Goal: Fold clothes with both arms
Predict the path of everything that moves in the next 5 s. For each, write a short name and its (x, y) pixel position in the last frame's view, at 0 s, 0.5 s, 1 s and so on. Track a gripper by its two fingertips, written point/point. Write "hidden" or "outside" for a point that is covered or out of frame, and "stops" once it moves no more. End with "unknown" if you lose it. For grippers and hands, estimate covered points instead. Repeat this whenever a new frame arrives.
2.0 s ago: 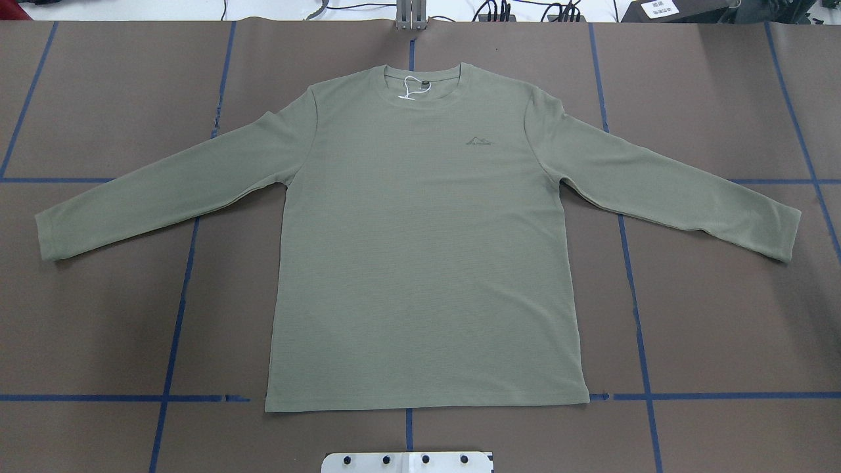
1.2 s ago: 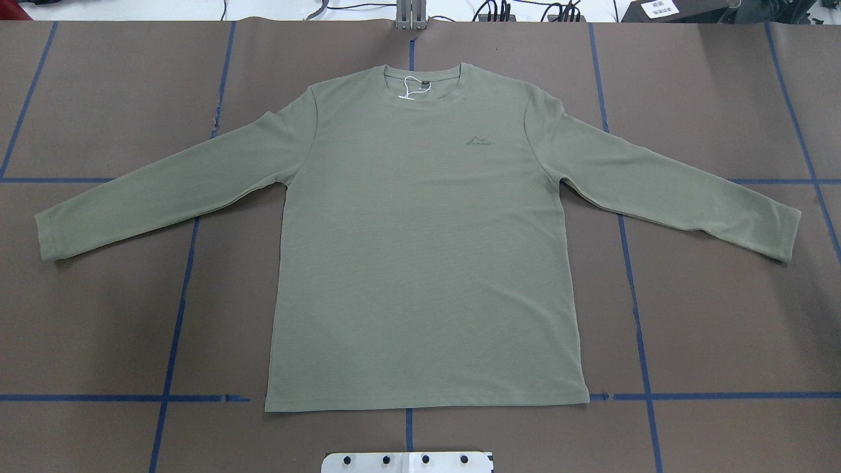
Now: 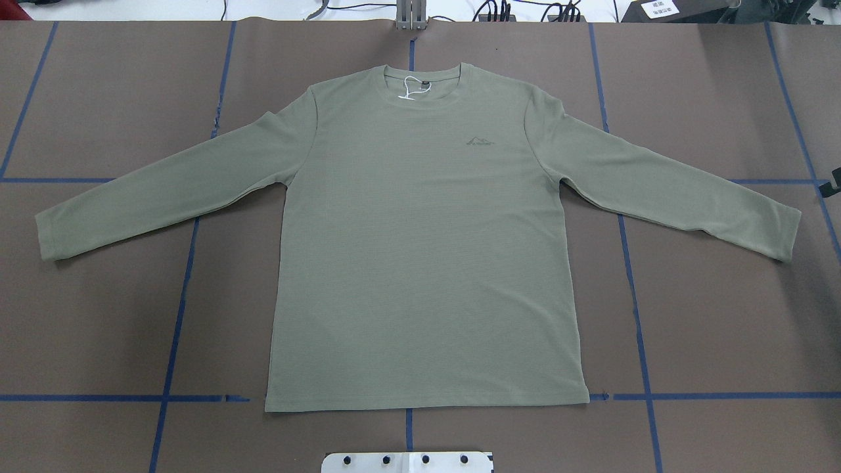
green long-sleeve shirt: (422, 231) (422, 231) (422, 231) (422, 231) (422, 231) (422, 231) (421, 231) (419, 231) (405, 231) (398, 232) (391, 233)
robot's right gripper: (825, 194)/outside (799, 200)/(838, 202) (784, 215)/(821, 217) (774, 221)/(806, 221) (790, 225)/(793, 225) (783, 221)/(798, 221) (788, 219)/(790, 219) (758, 191)/(759, 191) (646, 155)/(647, 155) (466, 120)/(467, 121) (333, 145)/(335, 146)

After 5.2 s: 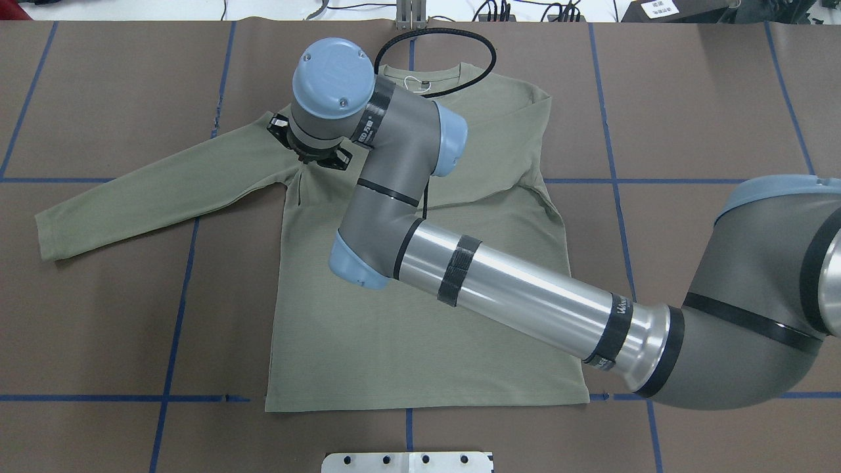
robot's left gripper: outside outside outside outside outside/(10, 192) outside/(26, 194) (21, 200)/(60, 204) (31, 215)/(68, 218) (35, 223)/(70, 226) (46, 222)/(71, 225) (69, 215)/(70, 215)
robot's right gripper: (305, 157)/(306, 157) (283, 155)/(285, 156) (278, 143)/(285, 146) (252, 125)/(293, 147) (303, 107)/(350, 136) (367, 105)/(411, 134) (395, 114)/(438, 142) (398, 116)/(441, 144) (400, 119)/(443, 146) (400, 121)/(443, 148) (398, 129)/(440, 156)

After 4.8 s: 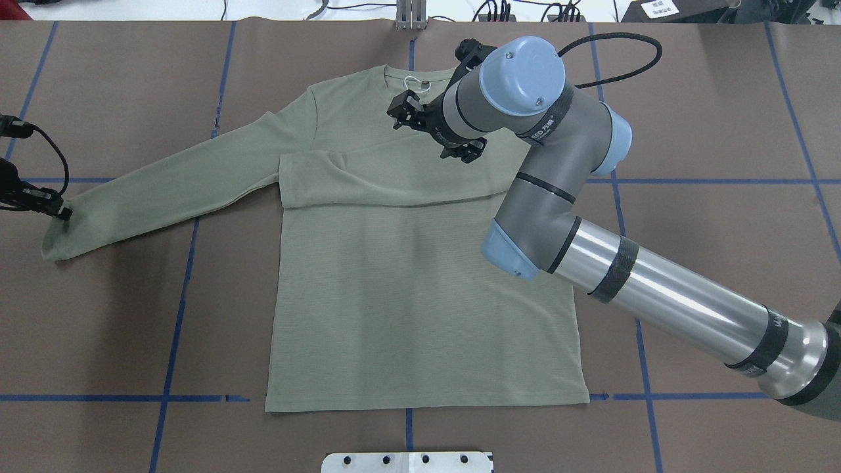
green long-sleeve shirt: (386, 234) (386, 234) (395, 235) (412, 239) (419, 241) stops
robot's left gripper: (63, 216)/(72, 218) (70, 213)/(71, 214) (129, 179)/(130, 179) (285, 161)/(286, 161) (424, 119)/(425, 118) (512, 140)/(513, 139) (525, 153)/(527, 151) (537, 162)/(555, 150) (537, 174)/(567, 154) (467, 189)/(497, 171) (387, 195)/(415, 180)
robot's right gripper: (399, 125)/(442, 152) (396, 137)/(438, 162) (433, 131)/(475, 157) (544, 132)/(587, 152) (637, 139)/(682, 153) (692, 146)/(739, 156) (700, 149)/(747, 158) (700, 148)/(747, 158) (692, 157)/(739, 169) (607, 218)/(652, 239) (550, 294)/(592, 319)

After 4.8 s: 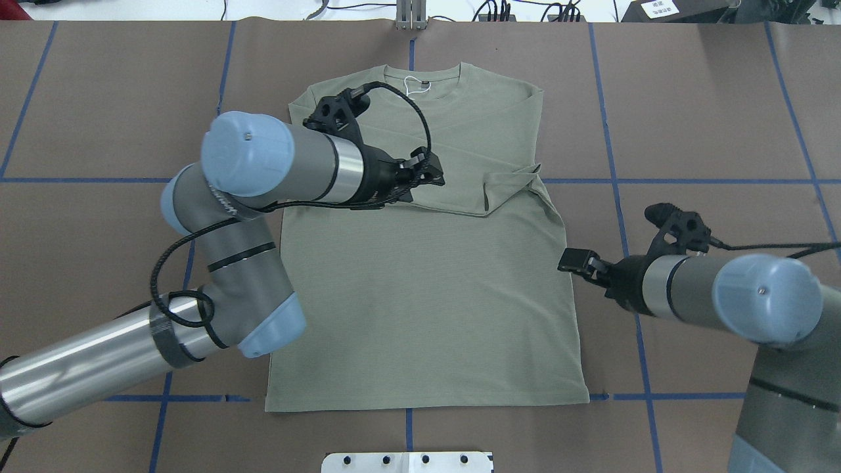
robot's left gripper: (412, 194)/(442, 178) (377, 195)/(405, 182) (377, 197)/(404, 183) (376, 197)/(404, 183) (374, 198)/(402, 184) (373, 199)/(401, 185) (372, 199)/(401, 185) (371, 199)/(400, 184) (359, 229)/(386, 211) (318, 311)/(349, 295) (296, 359)/(329, 343)
robot's right gripper: (563, 266)/(606, 290) (547, 320)/(589, 343) (549, 334)/(590, 356) (547, 353)/(586, 374) (553, 363)/(591, 383) (558, 375)/(595, 395) (561, 385)/(589, 401) (577, 392)/(579, 393) stops

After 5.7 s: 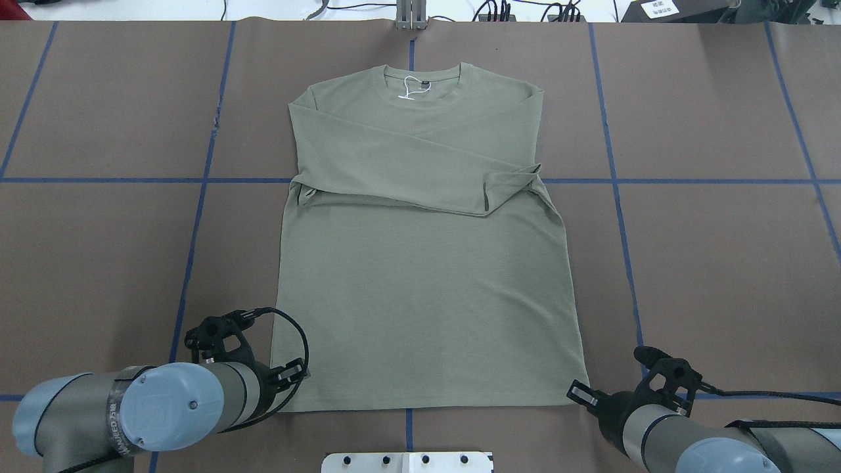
green long-sleeve shirt: (423, 243) (423, 243) (423, 243) (423, 243) (423, 243) (420, 251) (416, 269) (416, 263) (418, 235) (416, 194) (415, 182)
robot's left gripper: (266, 388)/(300, 373) (258, 396)/(293, 381) (260, 402)/(292, 389) (265, 409)/(289, 399) (279, 405)/(280, 405) (262, 423)/(263, 423) (253, 444)/(254, 443) (260, 423)/(262, 423) (284, 293)/(285, 292) (273, 184)/(275, 183) (271, 139)/(272, 138)
robot's right gripper: (579, 392)/(581, 393) (579, 392)/(580, 393) (578, 392)/(580, 393) (578, 392)/(580, 393) (576, 393)/(578, 394) (568, 408)/(570, 409) (565, 428)/(567, 429) (571, 408)/(572, 409) (570, 313)/(571, 314) (551, 194)/(553, 195) (549, 132)/(550, 133)

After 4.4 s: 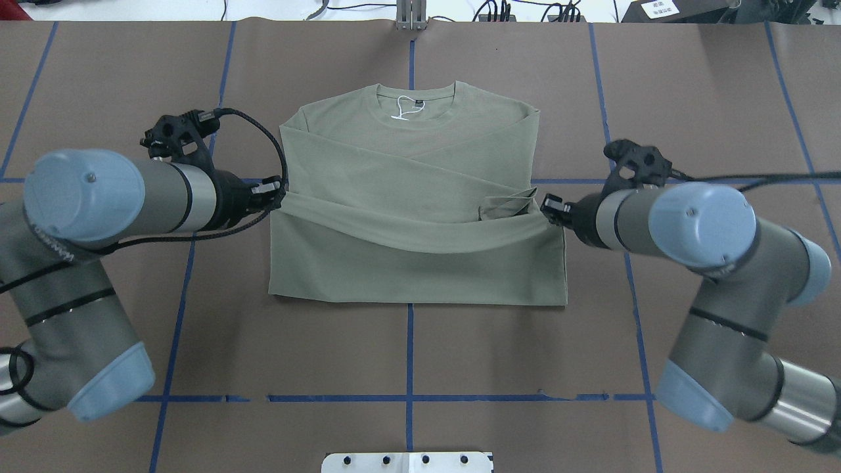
green long-sleeve shirt: (417, 198) (415, 183) (415, 177) (415, 172) stops
robot's left gripper: (276, 205)/(278, 204) (271, 146)/(272, 146) (278, 128)/(279, 127) (283, 120)/(284, 119) (280, 117)/(281, 117) (279, 119)/(280, 118) (277, 120)/(278, 120) (271, 120)/(281, 117) (270, 116)/(286, 111) stops
robot's right gripper: (554, 222)/(556, 223) (550, 144)/(552, 145) (546, 114)/(548, 115) (543, 109)/(545, 110) (545, 106)/(546, 106) (542, 103)/(543, 104) (540, 103)/(542, 103) (530, 97)/(540, 101) (522, 119)/(545, 133) (534, 192)/(559, 213) (543, 220)/(569, 241)

